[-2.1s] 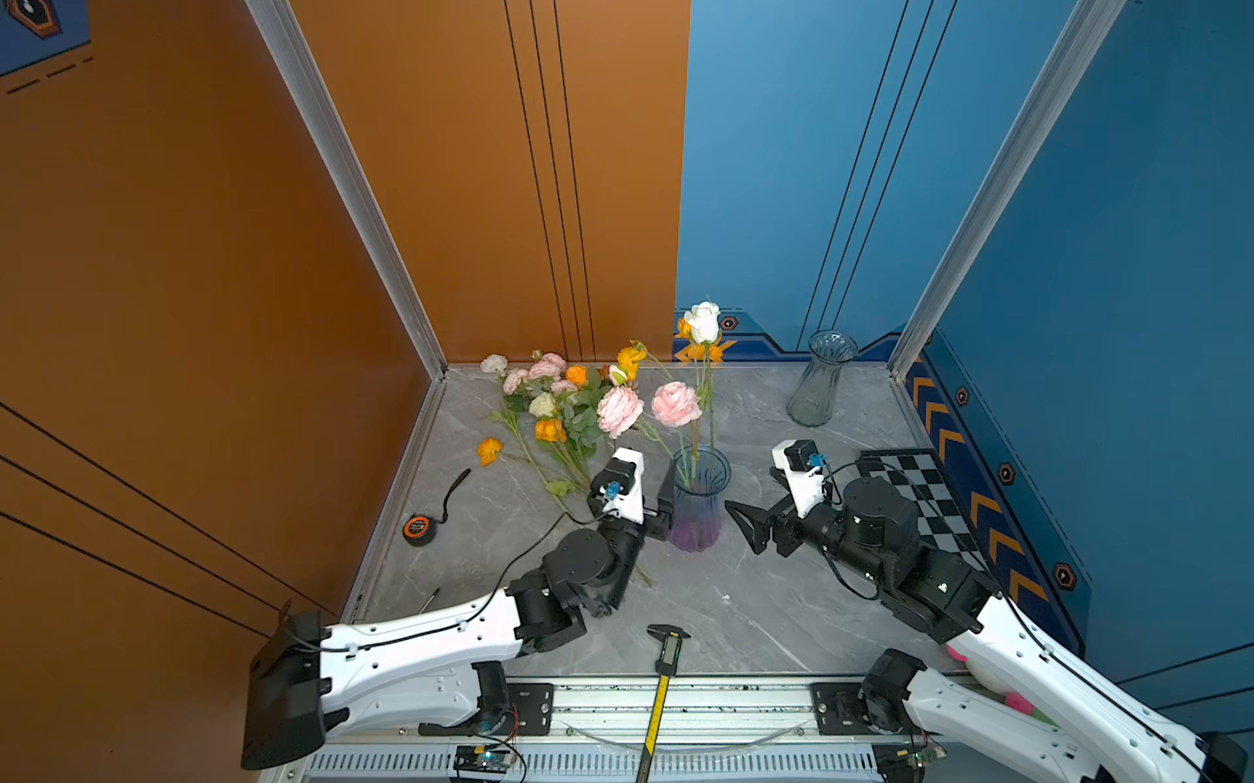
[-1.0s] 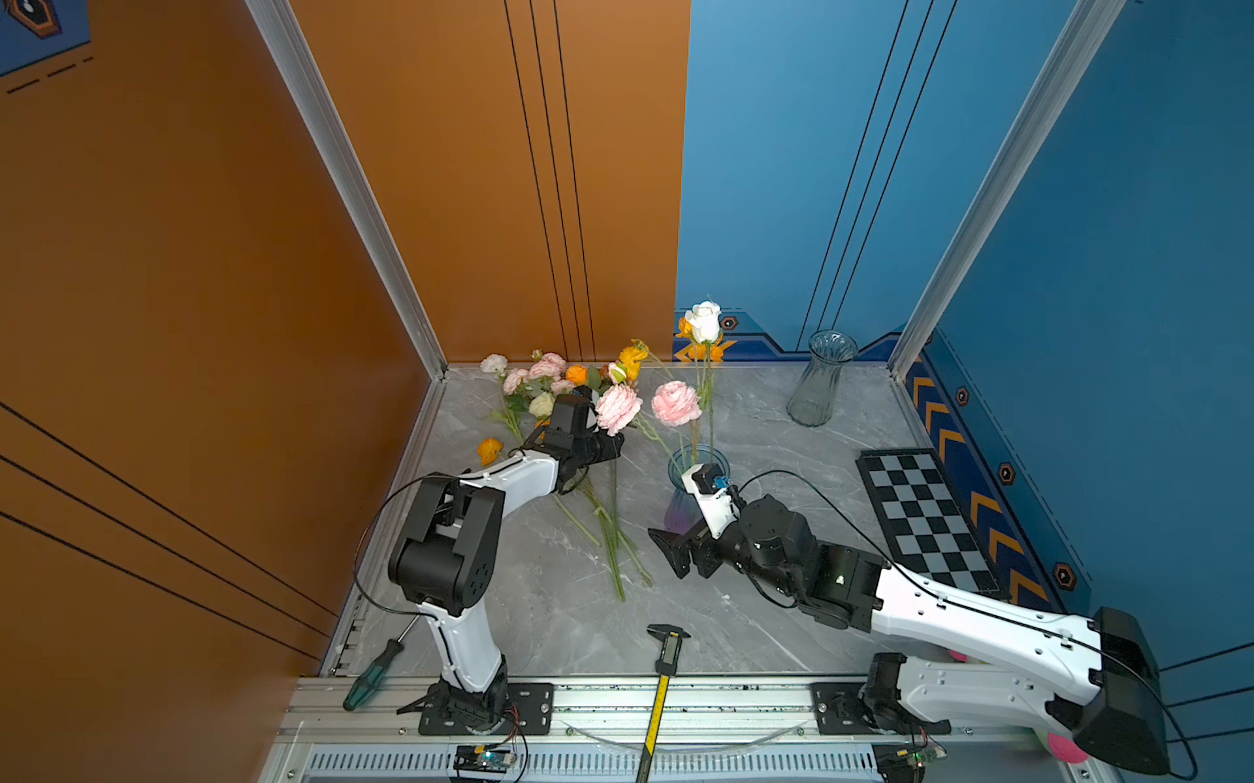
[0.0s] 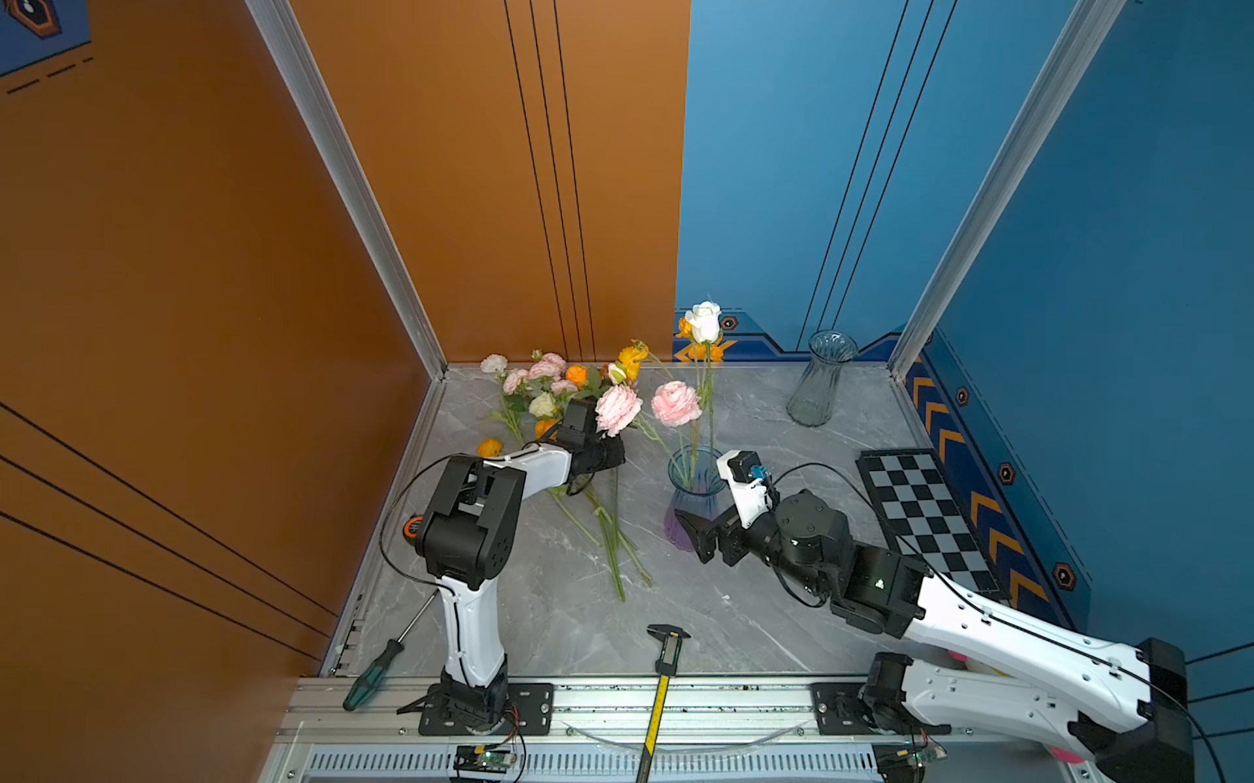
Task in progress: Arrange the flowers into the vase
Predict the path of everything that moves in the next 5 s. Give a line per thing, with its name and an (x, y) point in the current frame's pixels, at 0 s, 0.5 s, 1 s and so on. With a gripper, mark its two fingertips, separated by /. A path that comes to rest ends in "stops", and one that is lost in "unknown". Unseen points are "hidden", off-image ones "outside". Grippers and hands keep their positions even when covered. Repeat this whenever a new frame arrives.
orange sunflower with stem: (596, 423) (578, 397) (560, 372) (567, 330) (663, 331) (694, 335) (690, 335) (697, 331) (771, 324) (809, 330) (792, 356)
robot's left gripper: (619, 452)/(624, 451) (615, 441)/(617, 440) (569, 426)/(571, 426) (562, 432)/(565, 433) (637, 452)/(639, 454) (659, 456)/(661, 459) (655, 449)/(657, 451) (631, 426)/(681, 472) (622, 443)/(669, 495) (637, 443)/(680, 492) (640, 436)/(681, 480)
robot's right gripper: (677, 512)/(722, 479) (686, 511)/(732, 478) (694, 519)/(740, 484) (693, 506)/(735, 469) (663, 481)/(694, 440) (651, 442)/(668, 420) (644, 434)/(650, 426) (658, 425)/(659, 423) (793, 390)/(796, 388) (757, 404)/(759, 403) (748, 425)/(750, 424)

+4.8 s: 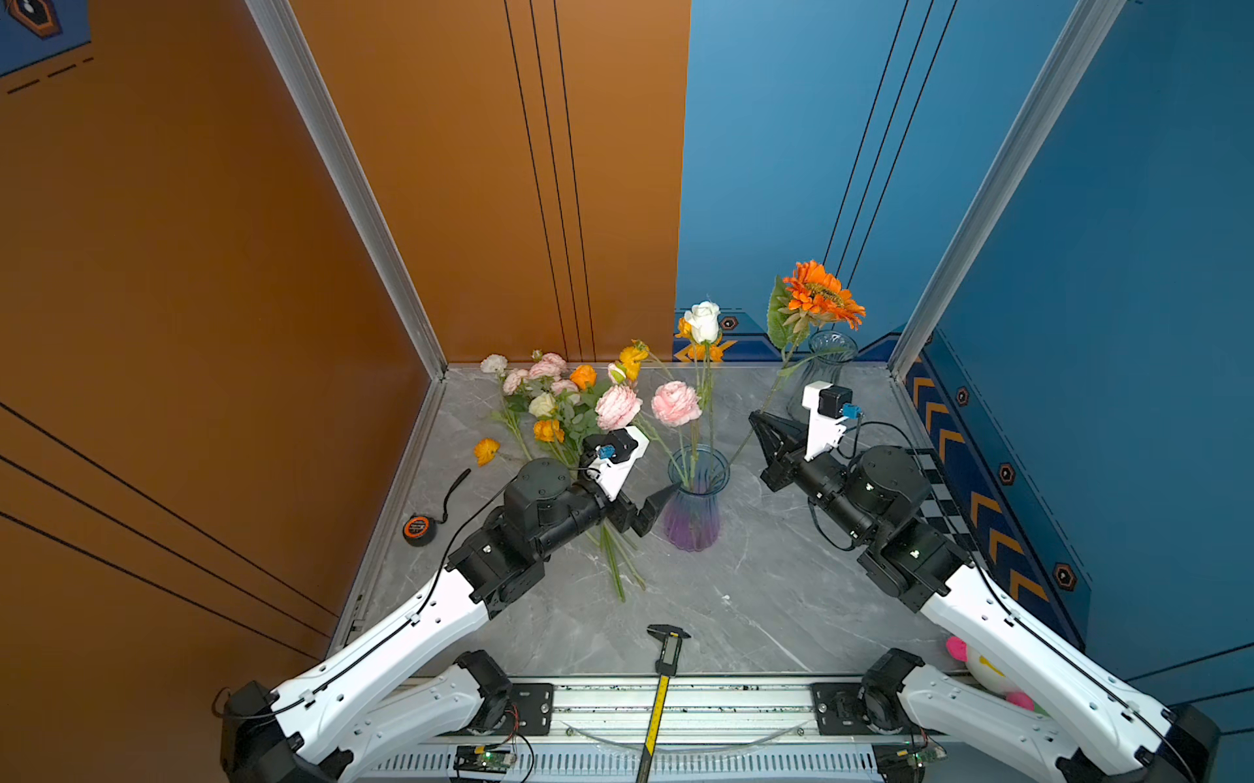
orange sunflower with stem: (799, 346) (780, 370) (772, 401) stops
yellow rose with stem: (586, 427) (586, 427) (586, 427) (586, 427) (586, 427) (586, 427) (586, 427) (586, 427) (565, 396) (529, 345) (547, 313)
robot's left gripper: (636, 438)/(678, 482) (644, 439)/(683, 483) (640, 440)/(680, 484) (619, 465)/(660, 507) (573, 502)/(605, 504) (595, 469)/(614, 465) (600, 482)/(616, 478) (607, 484)/(611, 483) (603, 467)/(605, 467) (548, 443)/(551, 443) (560, 452)/(562, 453)
robot's right gripper: (752, 415)/(754, 414) (738, 433)/(741, 433) (721, 448)/(749, 438) (721, 475)/(758, 459) (728, 542)/(771, 514) (690, 558)/(733, 524) (687, 551)/(729, 517) (693, 541)/(735, 509) (693, 535)/(735, 503) (668, 524)/(707, 489) (617, 468)/(653, 423)

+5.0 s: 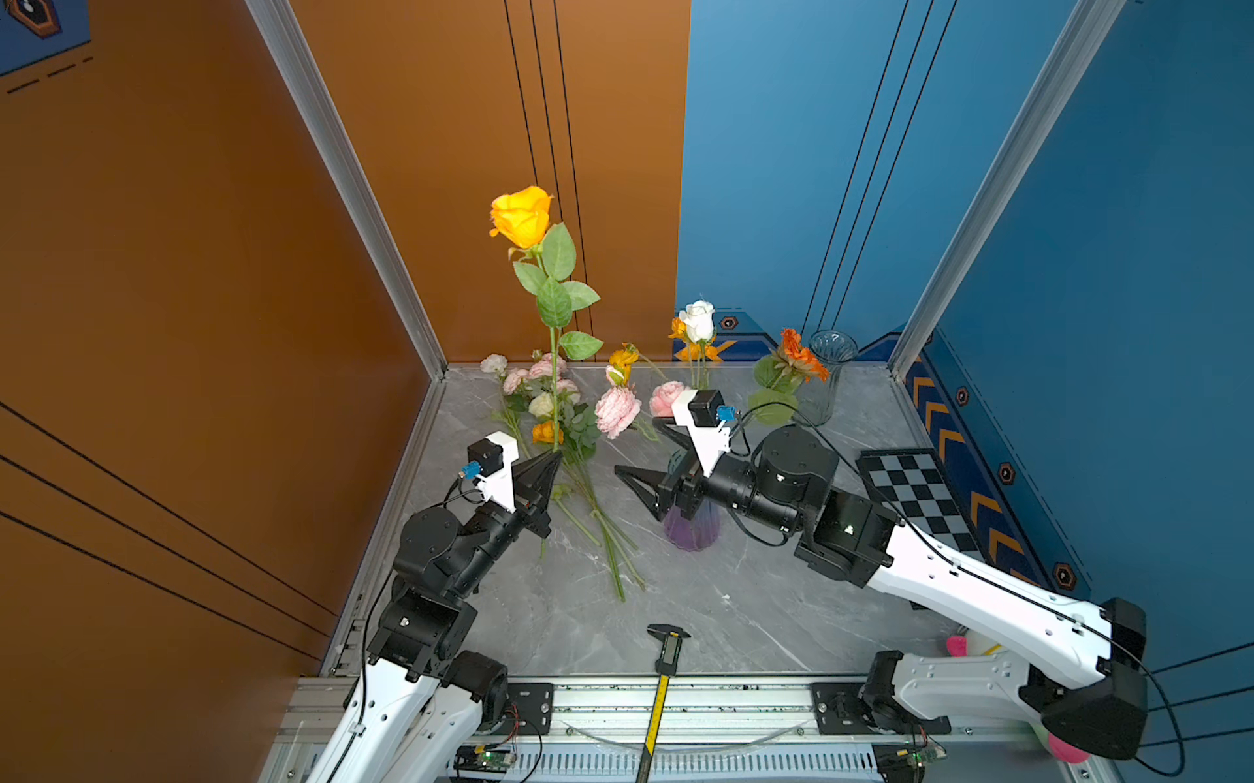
yellow rose with stem: (547, 313) (623, 320) (629, 313) (621, 312) (679, 293) (754, 291) (726, 344) (719, 382) (740, 448) (754, 503) (742, 509)
robot's left gripper: (560, 452)/(562, 453) (614, 465)/(616, 467) (617, 457)/(619, 459) (616, 453)/(618, 455) (592, 434)/(639, 475) (604, 439)/(647, 483) (609, 437)/(652, 480) stops
robot's right gripper: (617, 468)/(653, 423) (603, 445)/(626, 416) (607, 432)/(617, 419) (608, 423)/(609, 422) (636, 411)/(638, 409) (735, 403)/(737, 401) (723, 435)/(725, 433) (715, 458)/(719, 455) (702, 472)/(724, 454) (707, 495)/(751, 457) (711, 513)/(754, 473)

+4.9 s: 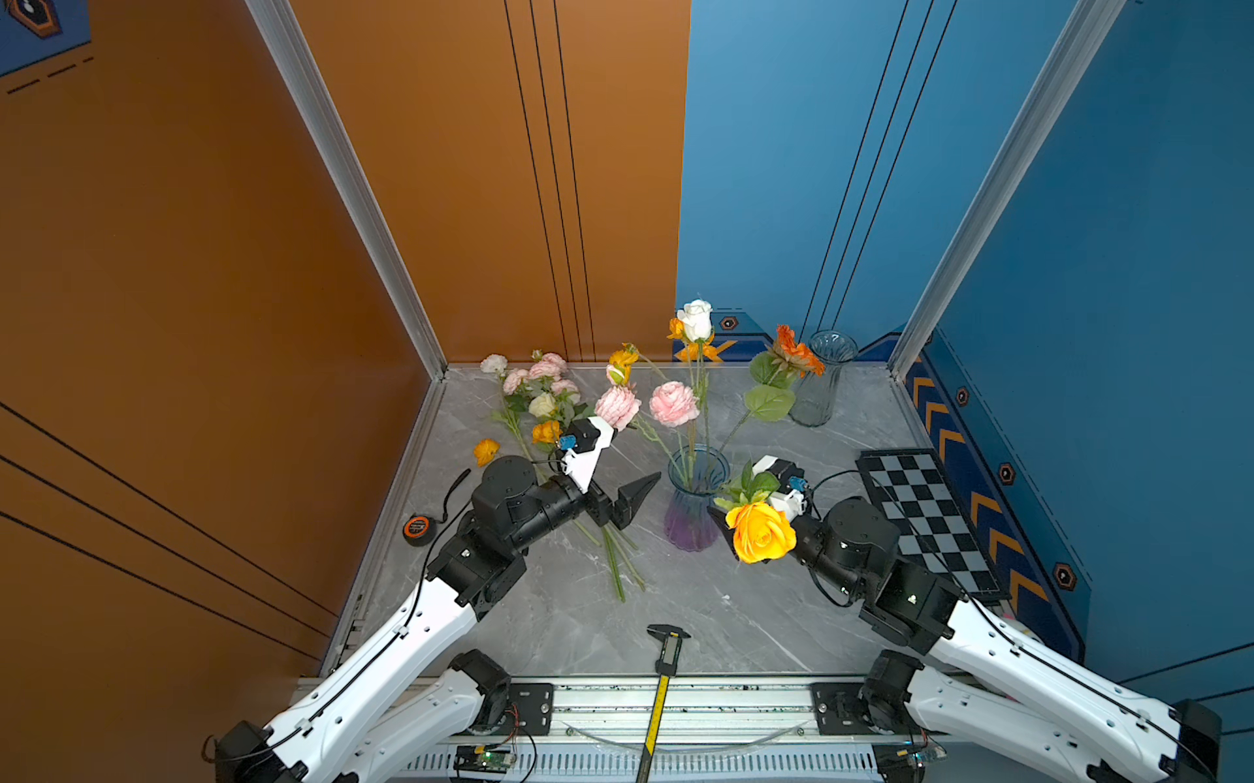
orange sunflower with stem: (768, 393) (768, 393) (768, 393) (768, 393) (768, 393) (768, 393) (768, 393) (768, 390) (762, 388) (741, 368) (767, 319)
yellow rose with stem: (743, 509) (741, 509) (746, 508) (742, 508) (747, 508) (745, 509) (744, 506) (750, 497) (749, 495) (705, 489) (703, 419)
blue-purple glass vase with flowers: (694, 499) (694, 499) (694, 499) (694, 499) (694, 499) (694, 499) (694, 499) (694, 497) (692, 501) (692, 487) (698, 419)
robot's left gripper: (617, 433)/(658, 474) (621, 462)/(654, 507) (614, 499)/(644, 544) (617, 469)/(649, 517) (622, 474)/(652, 519) (614, 451)/(642, 487) stops
robot's right gripper: (709, 508)/(752, 469) (733, 534)/(776, 497) (722, 566)/(766, 539) (712, 553)/(756, 525) (699, 523)/(741, 493) (678, 497)/(717, 466) (668, 489)/(705, 459) (671, 486)/(698, 463) (672, 489)/(697, 466) (669, 476)/(695, 453) (674, 411)/(702, 393)

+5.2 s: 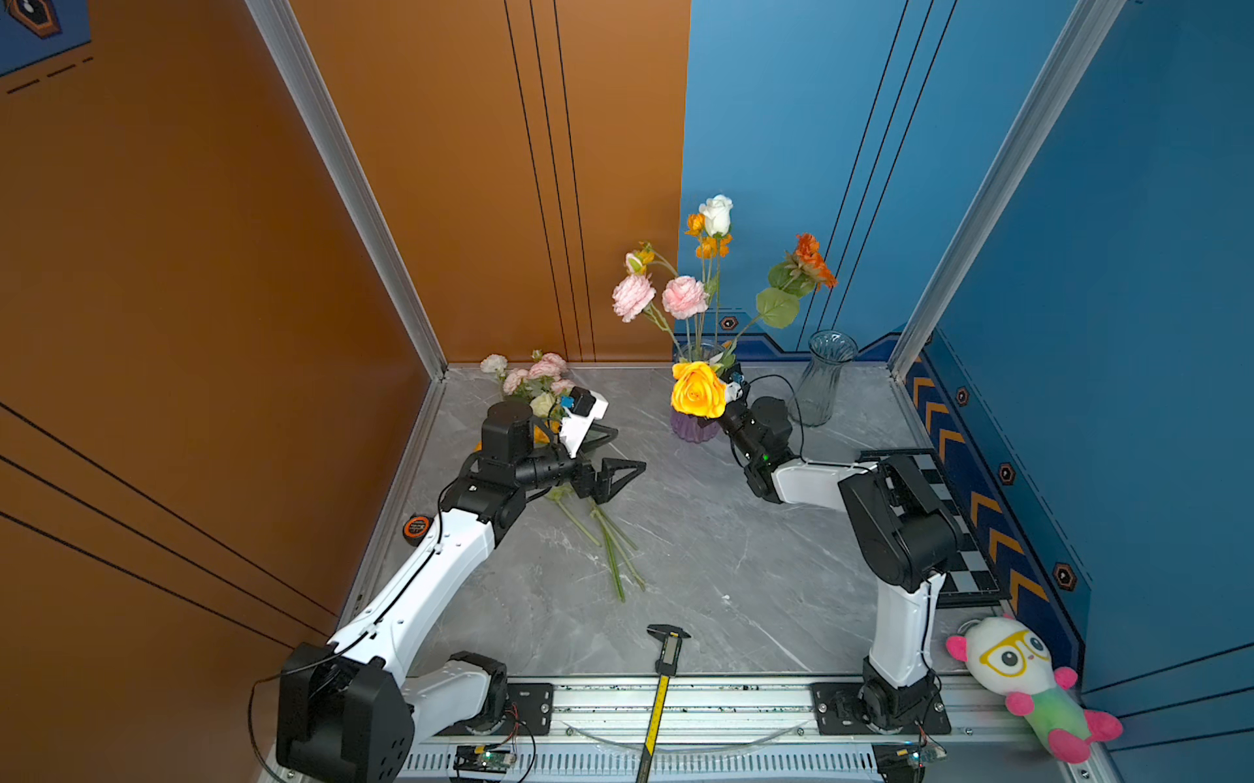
orange sunflower with stem: (780, 301) (768, 293) stops
yellow rose with stem: (699, 386) (699, 368) (698, 350) (704, 350) (676, 338) stops
blue-purple glass vase with flowers: (698, 390) (693, 377) (689, 365) stops
robot's left gripper: (617, 434)/(643, 466) (617, 420)/(644, 450) (614, 418)/(641, 447) (613, 418)/(640, 446) (612, 415)/(639, 445) (613, 412)/(640, 445) (607, 413)/(638, 445) (645, 441)/(671, 476) stops
robot's right gripper: (679, 376)/(707, 360) (663, 356)/(689, 343) (667, 349)/(692, 337) (673, 348)/(699, 337) (673, 358)/(712, 342) (685, 390)/(724, 374) (674, 461)/(719, 440) (801, 425)/(859, 429) (800, 409)/(845, 412) (798, 363)/(843, 364) (797, 360)/(836, 360)

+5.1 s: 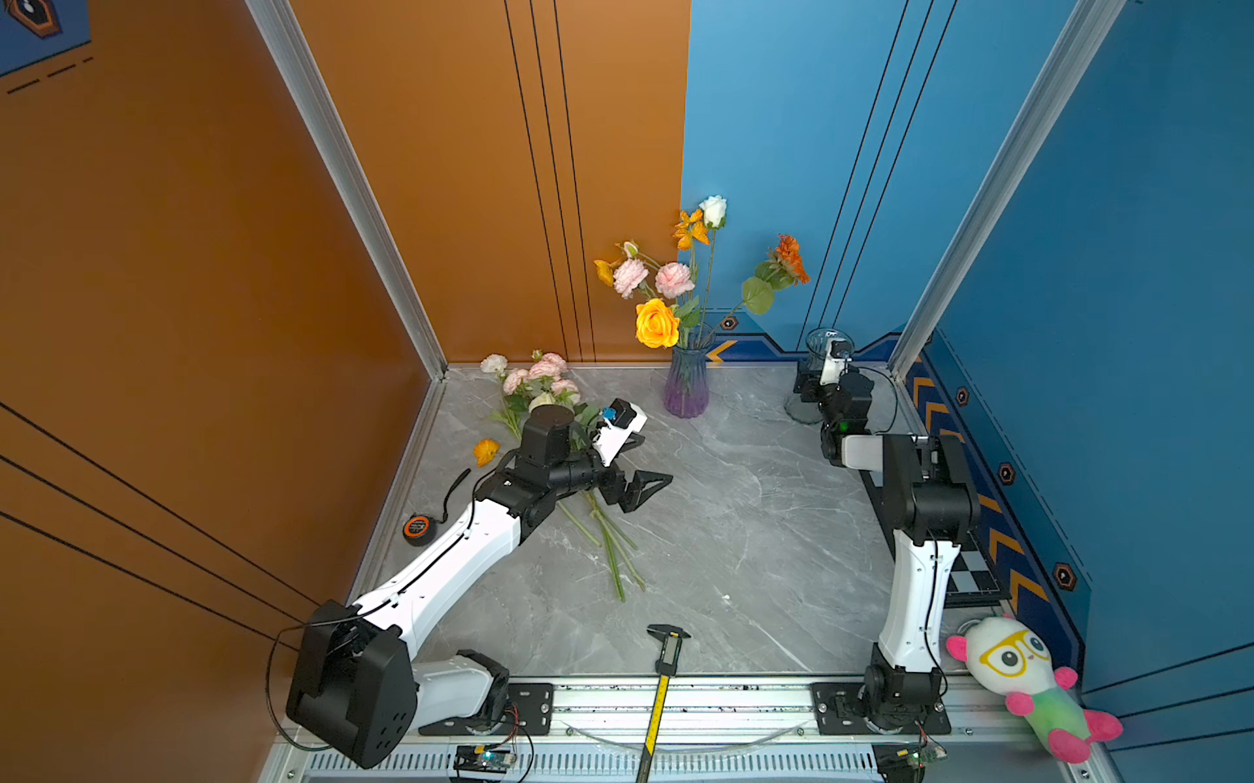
clear ribbed glass vase: (815, 376) (803, 384) (761, 416) (701, 456) (680, 489) (684, 499) (686, 501) (688, 501) (654, 525) stops
orange-yellow poppy stem: (545, 472) (545, 472) (545, 472) (545, 472) (545, 472) (545, 472) (545, 472) (545, 472) (545, 472) (552, 449) (547, 407)
robot's left gripper: (644, 441)/(670, 478) (643, 441)/(669, 478) (640, 443)/(668, 482) (604, 475)/(644, 504) (570, 499)/(616, 502) (576, 510)/(600, 505) (580, 504)/(598, 496) (584, 508)/(600, 500) (593, 506)/(600, 502) (596, 501)/(599, 499) (582, 462)/(586, 462)
robot's right gripper: (800, 359)/(834, 358) (800, 359)/(829, 358) (758, 396)/(788, 390) (678, 444)/(704, 426) (659, 484)/(684, 462) (665, 492)/(691, 470) (664, 494)/(700, 465) (669, 515)/(708, 480) (645, 580)/(678, 534) (652, 576)/(687, 535) (647, 556)/(685, 523)

